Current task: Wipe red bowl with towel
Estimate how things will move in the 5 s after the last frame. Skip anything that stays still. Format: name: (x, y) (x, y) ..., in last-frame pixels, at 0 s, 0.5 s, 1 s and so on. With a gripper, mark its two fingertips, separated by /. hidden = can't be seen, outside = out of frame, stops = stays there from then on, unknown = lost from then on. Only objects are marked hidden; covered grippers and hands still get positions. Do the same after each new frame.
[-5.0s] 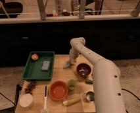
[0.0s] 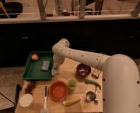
light blue towel: (55, 70) (55, 75) (55, 79) (57, 83) (56, 88) (55, 92) (61, 95) (62, 93) (59, 95) (57, 96) (58, 98)
robot's right gripper: (57, 66)/(57, 66) (56, 71)/(55, 71) (57, 75)/(56, 75) (60, 78)/(59, 78) (57, 84)/(56, 84) (55, 89)/(54, 89) (63, 91)/(62, 91) (63, 86)/(62, 86) (56, 83)/(55, 83) (55, 88)/(54, 88) (59, 93)/(58, 93)

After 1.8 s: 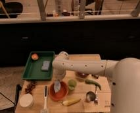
light blue towel: (57, 86) (54, 91) (59, 95) (62, 93) (60, 94) (58, 96) (55, 97) (60, 94) (59, 89) (53, 88) (53, 95)
robot's right gripper: (59, 81)/(58, 81) (55, 87)/(54, 87) (59, 91)/(58, 91) (64, 89)/(63, 88) (60, 84)/(59, 83) (54, 84)/(53, 84) (56, 93)/(55, 92) (61, 90)/(60, 90) (62, 84)/(61, 84) (54, 84)/(53, 84) (53, 90)/(52, 90)

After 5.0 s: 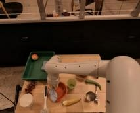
light blue towel: (53, 95) (61, 97) (59, 95) (57, 92) (56, 91) (61, 92) (61, 89) (58, 88) (57, 89) stops
robot's right gripper: (53, 90)/(52, 90) (62, 92)/(61, 92) (64, 85)/(63, 85) (57, 83)/(56, 83) (55, 87)/(54, 88) (62, 89)/(61, 89) (63, 84)/(62, 84) (57, 84)/(56, 84) (57, 85)/(56, 85) stops

